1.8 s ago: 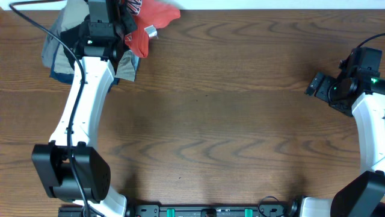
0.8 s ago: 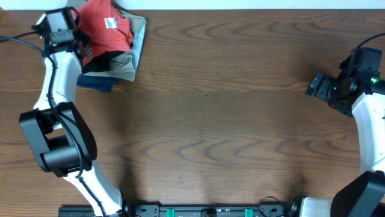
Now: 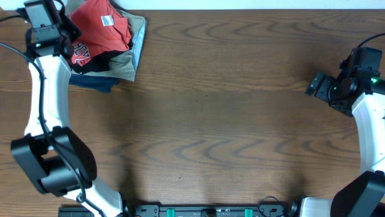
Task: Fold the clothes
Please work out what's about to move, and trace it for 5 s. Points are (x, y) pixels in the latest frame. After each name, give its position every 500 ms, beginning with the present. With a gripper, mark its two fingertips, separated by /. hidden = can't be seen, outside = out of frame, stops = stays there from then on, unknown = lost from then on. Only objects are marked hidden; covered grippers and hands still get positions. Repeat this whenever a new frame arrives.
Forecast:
robot's left gripper: (60, 32)/(63, 29) (76, 60)/(79, 59) (60, 35)/(62, 34) (82, 32)/(84, 30) (96, 28)/(98, 26) (95, 18)/(98, 17) (78, 19)/(82, 16) (68, 37)/(76, 32) (71, 22)/(100, 8) (105, 74)/(142, 67) (116, 134)/(152, 131)

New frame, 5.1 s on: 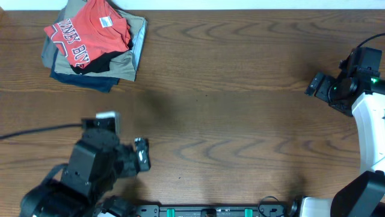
robot's left gripper: (113, 145)/(149, 142) (109, 155)/(145, 151) (123, 133)/(154, 130) (101, 136)/(129, 127) (105, 134)/(129, 124) (97, 123)/(126, 117) (92, 126)/(122, 119) stops
robot's right gripper: (309, 88)/(337, 103) (309, 88)/(337, 103) (309, 88)/(337, 103) (309, 88)/(337, 103) (309, 88)/(337, 103) (309, 88)/(337, 103) (309, 88)/(337, 103) (309, 88)/(337, 103) (309, 88)/(337, 103) (309, 88)/(337, 103) (324, 78)/(355, 95)

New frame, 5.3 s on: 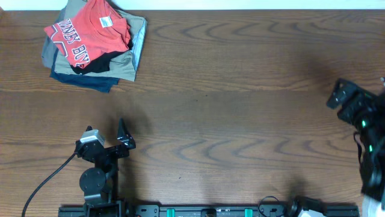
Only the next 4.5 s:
robot's right gripper: (340, 80)/(376, 98) (331, 112)/(367, 128) (317, 126)/(352, 138) (287, 122)/(315, 125) (281, 120)/(307, 121) stops

